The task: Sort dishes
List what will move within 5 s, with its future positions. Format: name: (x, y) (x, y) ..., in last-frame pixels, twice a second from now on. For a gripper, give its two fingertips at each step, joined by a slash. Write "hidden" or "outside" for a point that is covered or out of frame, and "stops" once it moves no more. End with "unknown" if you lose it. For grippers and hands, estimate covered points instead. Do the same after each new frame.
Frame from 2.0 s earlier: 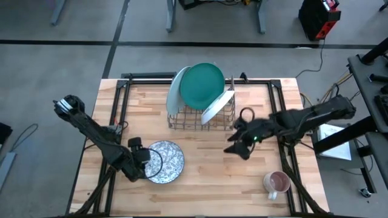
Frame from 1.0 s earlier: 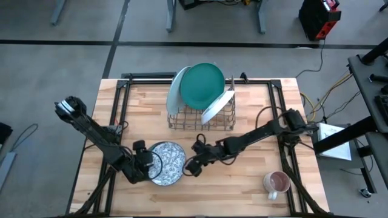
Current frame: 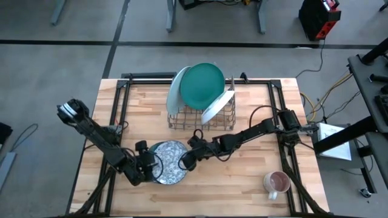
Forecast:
blue and white patterned plate: (169, 162) (172, 160) (170, 158) (170, 158) (182, 135) (194, 112) (198, 99) (192, 99) (187, 102) (186, 109) (185, 111)
robot's left gripper: (156, 154)/(157, 163) (158, 154)/(159, 163) (156, 149)/(157, 159) (156, 146)/(158, 156) (156, 141)/(157, 152) (148, 123)/(153, 133) (143, 116)/(149, 126) (140, 113)/(147, 122) (139, 112)/(146, 121) (137, 110)/(144, 119) (137, 110)/(144, 119)
robot's right gripper: (181, 160)/(185, 156) (185, 152)/(185, 152) (182, 149)/(182, 149) (181, 147)/(181, 147) (183, 142)/(183, 142) (203, 110)/(203, 110) (214, 81)/(214, 81) (197, 82)/(197, 82) (187, 92)/(187, 92) (184, 98)/(184, 98) (183, 101)/(183, 101)

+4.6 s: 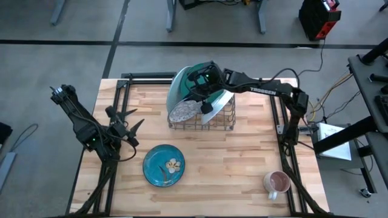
robot's left gripper: (137, 110)/(144, 119) (137, 110)/(143, 119) (137, 110)/(144, 119) (137, 110)/(144, 119) (138, 111)/(144, 121) (144, 121)/(148, 131) (151, 140)/(153, 150) (153, 151)/(154, 161) (153, 156)/(153, 166) (156, 160)/(157, 169) (159, 160)/(160, 169)
robot's right gripper: (184, 99)/(184, 99) (183, 101)/(183, 101) (183, 101)/(183, 101) (184, 100)/(182, 97) (186, 98)/(184, 91) (197, 95)/(196, 88) (210, 125)/(210, 120) (204, 157)/(203, 154) (201, 165)/(204, 161) (191, 170)/(195, 165) (187, 169)/(192, 164)

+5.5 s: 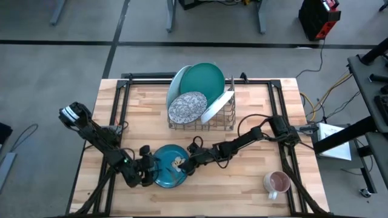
teal plate with flower: (170, 166) (172, 165) (174, 164) (181, 159) (198, 138) (204, 101) (196, 100) (189, 105) (188, 109) (188, 112) (188, 113)
robot's left gripper: (160, 160)/(161, 169) (165, 158)/(166, 168) (166, 158)/(166, 169) (161, 152)/(161, 163) (158, 148)/(159, 159) (153, 136)/(157, 146) (146, 121)/(151, 130) (142, 116)/(148, 125) stops
robot's right gripper: (178, 166)/(182, 162) (179, 161)/(179, 160) (179, 160)/(180, 159) (191, 153)/(191, 152) (208, 127)/(208, 126) (214, 86)/(214, 85) (198, 87)/(198, 87) (187, 96)/(187, 96) (184, 103)/(184, 102) (184, 106)/(184, 106) (185, 107)/(184, 106)

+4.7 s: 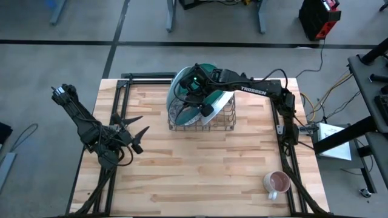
robot's left gripper: (143, 117)/(149, 126) (143, 117)/(149, 126) (143, 117)/(149, 126) (143, 117)/(149, 126) (154, 133)/(157, 144) (173, 148)/(171, 158) (164, 130)/(163, 142) (167, 124)/(166, 133) (159, 130)/(159, 130) (159, 128)/(159, 128) (161, 120)/(161, 120)
robot's right gripper: (184, 107)/(184, 106) (185, 108)/(183, 105) (186, 103)/(183, 98) (187, 88)/(186, 83) (201, 108)/(200, 105) (216, 137)/(216, 137) (230, 129)/(230, 129) (231, 127)/(231, 127) (244, 135)/(244, 135) (258, 142)/(258, 142) (254, 144)/(254, 144)

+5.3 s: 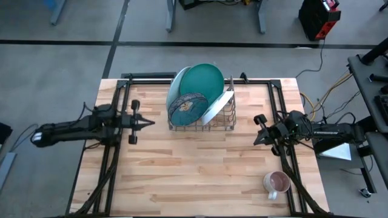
robot's left gripper: (156, 120)/(156, 120) (152, 132)/(152, 132) (128, 91)/(128, 91) (120, 78)/(120, 78) stops

